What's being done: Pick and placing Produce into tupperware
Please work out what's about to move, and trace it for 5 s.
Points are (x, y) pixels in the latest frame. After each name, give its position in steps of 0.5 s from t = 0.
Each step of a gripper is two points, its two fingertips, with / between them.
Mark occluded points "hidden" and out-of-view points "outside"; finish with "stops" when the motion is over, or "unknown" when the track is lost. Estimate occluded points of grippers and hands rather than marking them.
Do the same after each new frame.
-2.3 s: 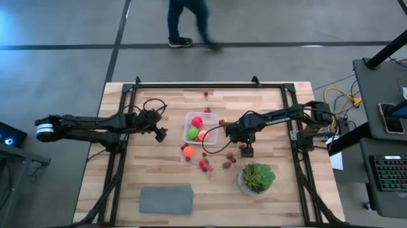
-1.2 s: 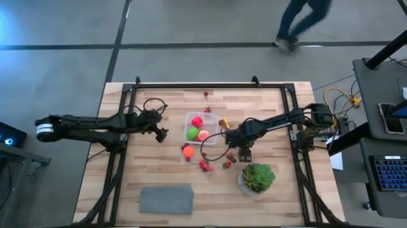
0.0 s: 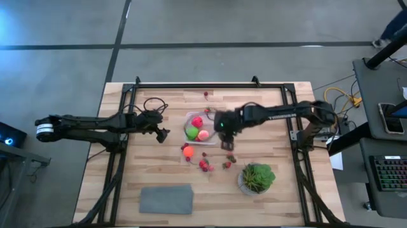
dark red cherry: (182, 148) (182, 148) (182, 148) (182, 148) (182, 148) (182, 148) (182, 148) hidden hidden hidden (181, 136)
robot's left gripper: (163, 121)/(170, 130) (165, 124)/(172, 131) (167, 129)/(173, 136) (173, 130)/(178, 135) (175, 141)/(176, 152) (180, 138)/(181, 150) (182, 143)/(183, 152) (185, 145)/(185, 153) (185, 147)/(185, 151) (179, 146)/(179, 149) (182, 133)/(182, 137)
robot's right gripper: (221, 138)/(222, 132) (203, 134)/(203, 128) (204, 133)/(204, 124) (221, 127)/(224, 119) (233, 133)/(237, 126) stops

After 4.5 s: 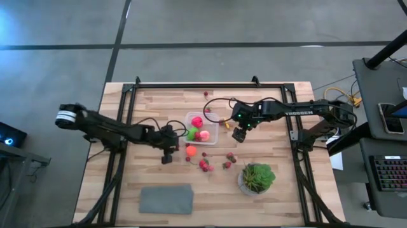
dark red cherry: hidden (181, 136) (196, 127) (199, 128) stops
robot's left gripper: (179, 146)/(179, 149) (182, 133)/(182, 137) (198, 122)/(198, 126) (195, 114)/(197, 123) (182, 106)/(187, 113) (177, 105)/(183, 110) (167, 95)/(174, 99) stops
robot's right gripper: (234, 134)/(239, 126) (232, 132)/(237, 125) (232, 133)/(236, 125) (235, 120)/(240, 112) (239, 109)/(246, 103) (224, 107)/(231, 103) (212, 94)/(220, 90) (203, 93)/(210, 89) (204, 92)/(211, 89) (203, 93)/(210, 91) (202, 96)/(209, 94)

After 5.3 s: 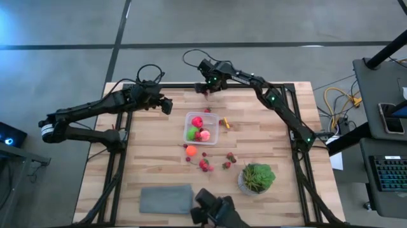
dark red cherry: (206, 94) (206, 94) (205, 94) (205, 94) hidden hidden hidden (209, 129) stops
robot's left gripper: (164, 95)/(171, 99) (164, 94)/(171, 98) (164, 94)/(171, 98) (164, 94)/(171, 98) (164, 94)/(171, 98) (164, 95)/(171, 99) (165, 104)/(171, 107) (165, 105)/(172, 109) (168, 119)/(170, 126) (176, 139)/(175, 148) (183, 143)/(183, 151)
robot's right gripper: (203, 94)/(210, 93) (204, 94)/(209, 93) (203, 96)/(208, 96) (202, 95)/(206, 95) (200, 93)/(203, 92) (203, 106)/(205, 104) (212, 120)/(213, 117) (211, 119)/(214, 114) (226, 112)/(231, 106) (246, 116)/(252, 112) (245, 116)/(251, 112)

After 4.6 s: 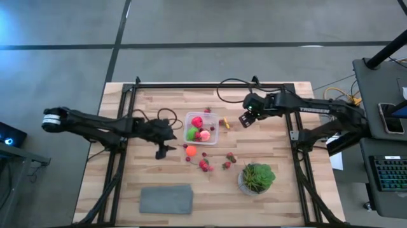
dark red cherry: (185, 146) (185, 146) (185, 146) (185, 147) hidden hidden hidden hidden (200, 129) stops
robot's left gripper: (177, 139)/(177, 148) (183, 143)/(183, 151) (186, 140)/(186, 149) (187, 143)/(187, 149) (186, 145)/(186, 148) (180, 143)/(180, 144) (188, 123)/(189, 125) (191, 122)/(193, 130) (179, 115)/(183, 124) (169, 117)/(173, 125) (167, 119)/(171, 128)
robot's right gripper: (247, 117)/(253, 113) (245, 115)/(251, 111) (244, 114)/(250, 110) (244, 114)/(250, 110) (244, 114)/(250, 110) (244, 114)/(250, 110) (244, 114)/(250, 110) (243, 115)/(249, 111) (238, 125)/(242, 119) (227, 126)/(232, 122) (225, 127)/(232, 124)

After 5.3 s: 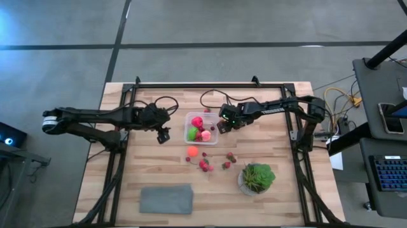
red strawberry: (221, 122) hidden hidden hidden hidden (230, 118) (230, 118) (230, 118) hidden hidden hidden
robot's left gripper: (166, 119)/(170, 127) (166, 118)/(170, 127) (166, 119)/(171, 127) (166, 119)/(171, 127) (167, 118)/(171, 126) (167, 119)/(171, 126) (167, 126)/(173, 131) (176, 128)/(177, 137) (177, 120)/(182, 126) (177, 137)/(177, 145) (184, 154)/(183, 163)
robot's right gripper: (226, 129)/(232, 127) (222, 126)/(228, 123) (226, 126)/(229, 124) (231, 125)/(233, 124) (215, 123)/(216, 122) (206, 123)/(210, 120) (222, 109)/(229, 105) (228, 110)/(234, 106) (229, 110)/(235, 106) (233, 113)/(239, 108) (236, 114)/(242, 109)

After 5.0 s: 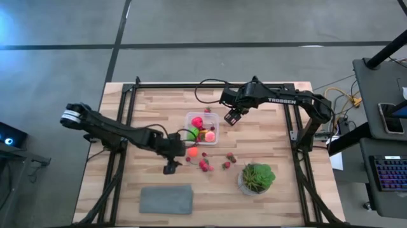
dark red cherry: (188, 159) (188, 159) (188, 159) (188, 159) (188, 159) (188, 159) (188, 159) (186, 161) (189, 137) (198, 129) (199, 130)
robot's left gripper: (184, 154)/(183, 163) (188, 156)/(187, 165) (189, 156)/(189, 165) (189, 156)/(189, 164) (189, 153)/(189, 160) (189, 153)/(189, 160) (190, 155)/(190, 160) (187, 158)/(187, 163) (190, 131)/(191, 136) (190, 123)/(193, 131) (166, 127)/(172, 134)
robot's right gripper: (236, 114)/(242, 109) (239, 116)/(244, 111) (239, 115)/(244, 109) (239, 115)/(244, 109) (238, 115)/(243, 109) (238, 115)/(243, 109) (238, 115)/(243, 109) (238, 115)/(243, 109) (238, 115)/(243, 109) (233, 115)/(238, 109) (218, 106)/(224, 104)

